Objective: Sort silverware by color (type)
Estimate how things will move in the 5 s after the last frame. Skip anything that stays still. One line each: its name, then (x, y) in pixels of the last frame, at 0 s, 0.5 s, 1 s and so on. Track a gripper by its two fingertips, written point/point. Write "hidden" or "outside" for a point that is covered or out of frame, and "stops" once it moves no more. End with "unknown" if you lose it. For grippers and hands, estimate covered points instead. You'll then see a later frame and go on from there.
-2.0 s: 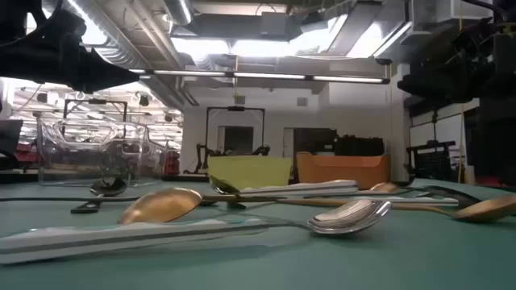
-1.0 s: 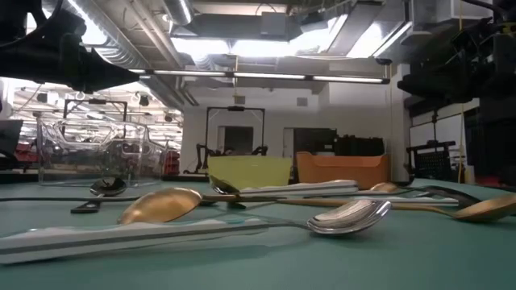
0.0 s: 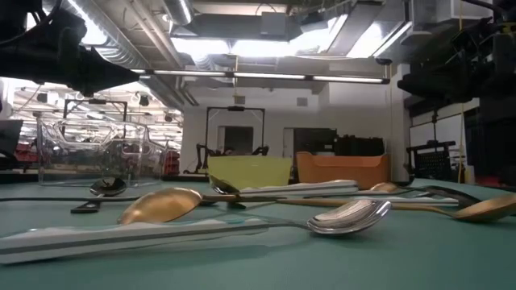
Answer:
slender gold spoon: (414, 191) (414, 191) (414, 191) (414, 191) (414, 191) (414, 191) (414, 191) (412, 189) (406, 178) (401, 167) (394, 158)
robot's right gripper: (403, 82)/(399, 86) (401, 78)/(397, 84) (405, 60)/(396, 77) (401, 73)/(402, 85) (399, 116)/(401, 118) (403, 169)/(403, 165) (403, 194)/(400, 187) (403, 197)/(399, 192) (403, 196)/(402, 195) (402, 192)/(402, 192) (362, 144)/(362, 144)

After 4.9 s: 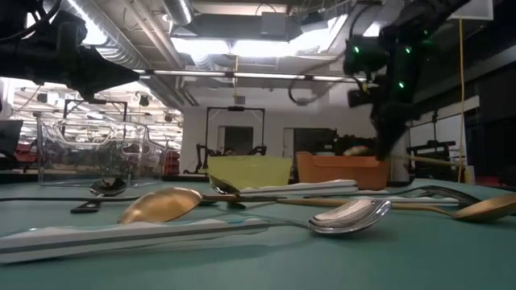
slender gold spoon: (397, 158) (382, 159) (367, 161) (356, 163) (353, 164) stops
robot's left gripper: (139, 77)/(139, 77) (139, 77)/(139, 77) (139, 77)/(139, 77) (139, 77)/(139, 77) (139, 77)/(139, 77) (139, 77)/(139, 77) (139, 77)/(139, 77) (139, 56)/(139, 55) (142, 31)/(142, 31) outside outside
robot's right gripper: (376, 156)/(376, 156) (327, 115)/(327, 115) (336, 152)/(336, 152) (334, 174)/(334, 174) (331, 174)/(331, 174) (329, 175)/(329, 174) (329, 176)/(330, 173) (329, 157)/(329, 154) (341, 113)/(342, 113) (341, 78)/(339, 79) (350, 65)/(346, 67)

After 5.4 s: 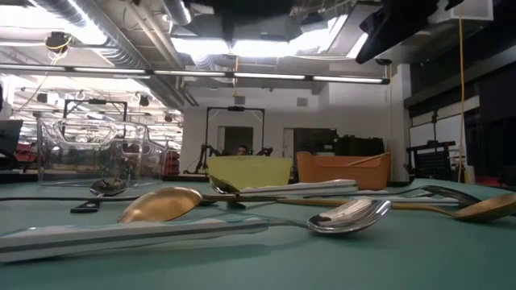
slender gold spoon: (256, 193) (256, 193) (256, 193) (256, 193) (255, 193) (258, 189) (268, 178) (277, 168) (326, 86) (334, 84) (327, 110)
robot's left gripper: (292, 12)/(295, 5) (293, 115)/(301, 110) (264, 155)/(271, 154) (259, 159)/(266, 159) (256, 186)/(263, 188) (253, 195)/(259, 198) (260, 195)/(261, 195) (291, 168)/(292, 168) (339, 84)/(340, 84) (336, 83)/(337, 83) (331, 112)/(332, 112)
robot's right gripper: (366, 58)/(360, 62) (367, 58)/(361, 62) (367, 58)/(361, 62) (367, 58)/(361, 62) (367, 58)/(361, 62) (367, 58)/(361, 62) (367, 58)/(361, 62) (377, 37)/(371, 42) (386, 23)/(382, 27) stops

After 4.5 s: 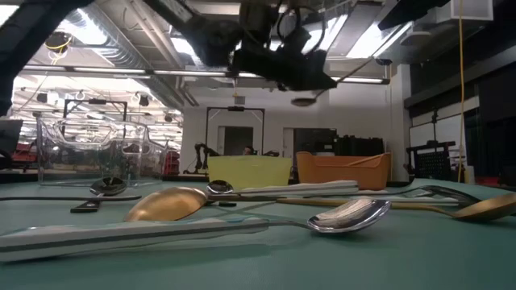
slender gold spoon: (334, 84) (327, 110) (332, 113) (342, 111) (347, 110) (348, 109) (350, 109) (353, 109) (359, 113) (354, 129) (351, 146)
robot's left gripper: (336, 83)/(337, 83) (331, 112)/(332, 112) (337, 110)/(338, 110) (349, 107)/(349, 107) (354, 105)/(355, 105) (356, 104)/(357, 104) (357, 104)/(357, 104) (356, 100)/(359, 101) (356, 78)/(361, 78) (331, 89)/(335, 89) (322, 113)/(325, 114)
robot's right gripper: (384, 24)/(380, 28) (384, 24)/(380, 28) (375, 36)/(377, 37) (359, 69)/(357, 69) (358, 102)/(355, 99) (364, 107)/(361, 103) (365, 106)/(364, 106) (367, 107)/(367, 107) (374, 112)/(374, 111) (364, 123)/(364, 123) (357, 153)/(357, 153)

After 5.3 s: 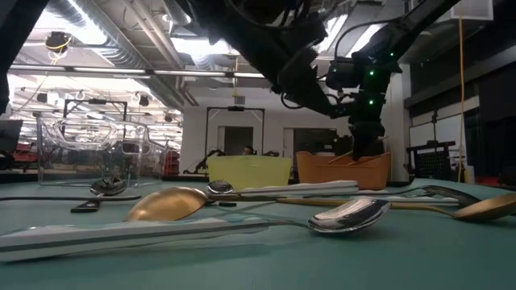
dark metal spoon: (39, 199) (39, 199) (39, 199) (39, 199) (39, 199) (42, 198) (43, 198) (52, 185) (119, 136) (183, 94) (193, 75)
robot's left gripper: (329, 113)/(332, 113) (325, 106)/(329, 103) (224, 116)/(230, 108) (98, 115)/(95, 108) outside (20, 209)/(6, 212) (14, 213)/(12, 214) (18, 198)/(17, 198) (115, 131)/(115, 131) (210, 110)/(210, 110) (202, 72)/(202, 72)

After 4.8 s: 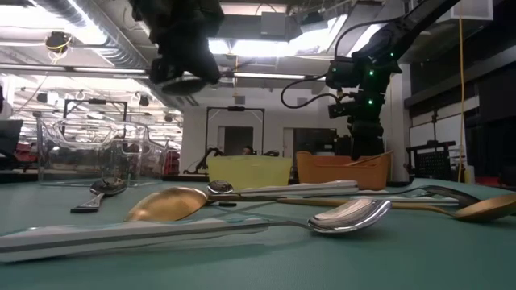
dark metal spoon: (208, 78) (171, 71) (137, 89) (120, 133) (111, 161) (106, 172) (105, 176) stops
robot's left gripper: (216, 82)/(216, 82) (176, 74)/(177, 74) (141, 92)/(141, 92) (125, 132)/(125, 132) (115, 161)/(116, 161) (105, 170)/(107, 170) (104, 170)/(108, 170) (103, 170)/(109, 170) (107, 169)/(113, 169) (113, 167)/(119, 167) (113, 167)/(119, 167)
robot's right gripper: (354, 159)/(354, 157) (354, 159)/(354, 157) (354, 159)/(354, 157) (354, 159)/(354, 157) (354, 159)/(354, 157) (354, 159)/(354, 157) (354, 159)/(354, 157) (359, 140)/(359, 138) (360, 94)/(358, 97) (369, 70)/(364, 75) (384, 115)/(379, 118)

